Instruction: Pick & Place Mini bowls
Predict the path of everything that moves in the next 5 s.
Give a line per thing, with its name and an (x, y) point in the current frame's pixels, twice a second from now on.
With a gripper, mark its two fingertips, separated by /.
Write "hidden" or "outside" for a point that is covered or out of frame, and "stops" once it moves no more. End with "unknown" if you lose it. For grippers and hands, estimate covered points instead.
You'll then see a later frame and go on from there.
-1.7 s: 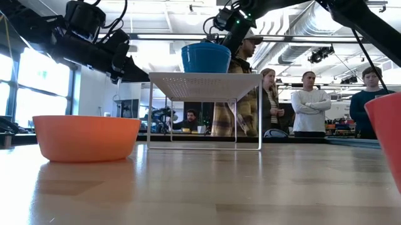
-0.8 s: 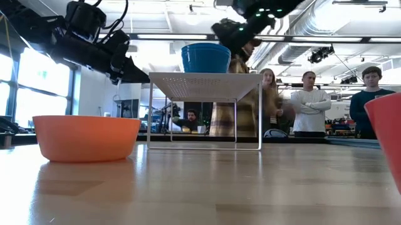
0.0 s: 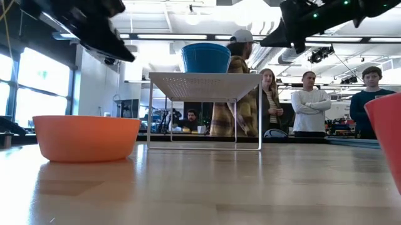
orange bowl: (86, 138) (86, 138) (86, 138) (86, 138) (92, 138) (83, 138) (86, 96) (114, 64) (148, 54) (183, 49) hidden
robot's left gripper: (136, 61)/(136, 61) (92, 91)/(92, 90) (81, 105)/(73, 97) (56, 117)/(22, 115) (60, 128)/(37, 130) (48, 143)/(37, 145) (54, 105)/(53, 105) (113, 61)/(113, 61) (150, 43)/(150, 43) (182, 48)/(182, 48) (199, 55)/(199, 55)

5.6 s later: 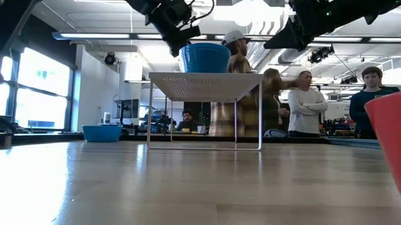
red bowl: (390, 136) (390, 136) (390, 136) (390, 136) (390, 136) (390, 136) (390, 136) (390, 136) (387, 131) (375, 105) (363, 79)
robot's left gripper: (198, 71)/(198, 71) (198, 73)/(198, 73) (198, 73)/(198, 73) (199, 69)/(199, 70) (200, 61)/(200, 61) (185, 53)/(185, 53) (166, 56)/(166, 56) (152, 61)/(152, 61) (150, 64)/(150, 64) stops
robot's right gripper: (264, 46)/(264, 46) (264, 46)/(264, 46) (264, 46)/(264, 46) (264, 46)/(264, 46) (265, 49)/(265, 49) (266, 52)/(266, 52) (273, 44)/(273, 44) (321, 47)/(318, 54) outside outside (363, 87)/(363, 88)

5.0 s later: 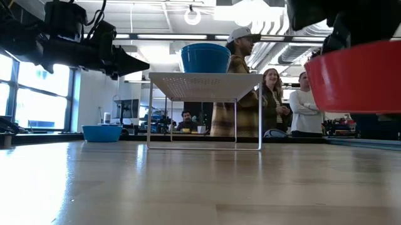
red bowl: (363, 79) (337, 103) (311, 128) (300, 138) (300, 138) (300, 131) (295, 103) (277, 74) (215, 47) hidden hidden
robot's right gripper: (363, 87)/(363, 88) (320, 121)/(320, 121) (314, 136)/(315, 137) (303, 112)/(307, 112) (303, 114)/(302, 114) (299, 138)/(296, 136) (303, 128)/(303, 128) (275, 59)/(276, 59) (209, 45)/(209, 45) (204, 60)/(204, 60) (204, 55)/(203, 56)

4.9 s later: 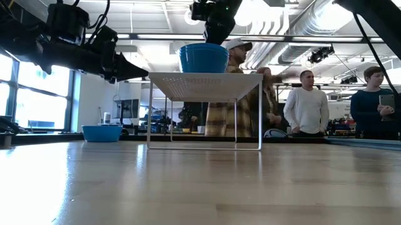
robot's left gripper: (148, 73)/(148, 73) (148, 75)/(148, 75) (147, 79)/(147, 79) (139, 85)/(139, 85) (114, 102)/(115, 102) (108, 123)/(113, 124) (109, 131)/(109, 131) (108, 126)/(108, 126) (106, 119)/(108, 118) (95, 116)/(99, 115) (89, 127)/(93, 126)
robot's right gripper: (204, 58)/(204, 59) (208, 48)/(207, 48) (213, 32)/(213, 32) (256, 30)/(256, 30) (270, 29)/(270, 29) stops

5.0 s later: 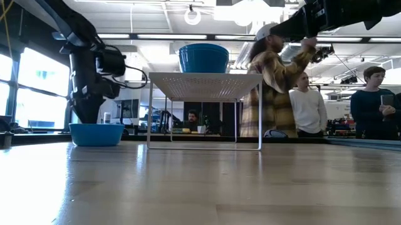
blue bowl: (96, 134) (105, 98) (140, 42) (184, 22) (200, 30) (201, 51) (200, 56) stops
robot's left gripper: (89, 127)/(93, 126) (93, 118)/(93, 118) (130, 48)/(130, 48) (176, 32)/(176, 32) (190, 43)/(190, 43) (187, 58)/(188, 57) (181, 53)/(186, 48) (189, 33)/(189, 32) (152, 51)/(152, 51) (123, 61)/(123, 60) (105, 62)/(105, 62)
robot's right gripper: (270, 30)/(270, 30) (270, 30)/(270, 30) (270, 30)/(270, 30) (270, 31)/(270, 31) (271, 33)/(271, 33) (272, 35)/(272, 35) (272, 35)/(272, 35) (276, 49)/(276, 49) (296, 55)/(296, 55) (306, 66)/(306, 66) (306, 67)/(306, 67)

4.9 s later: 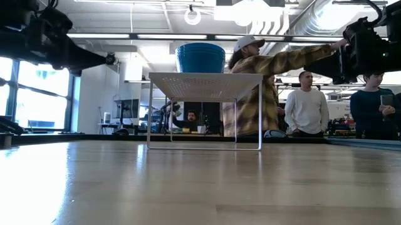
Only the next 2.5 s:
robot's left gripper: (105, 57)/(105, 57) (105, 64)/(105, 64) stops

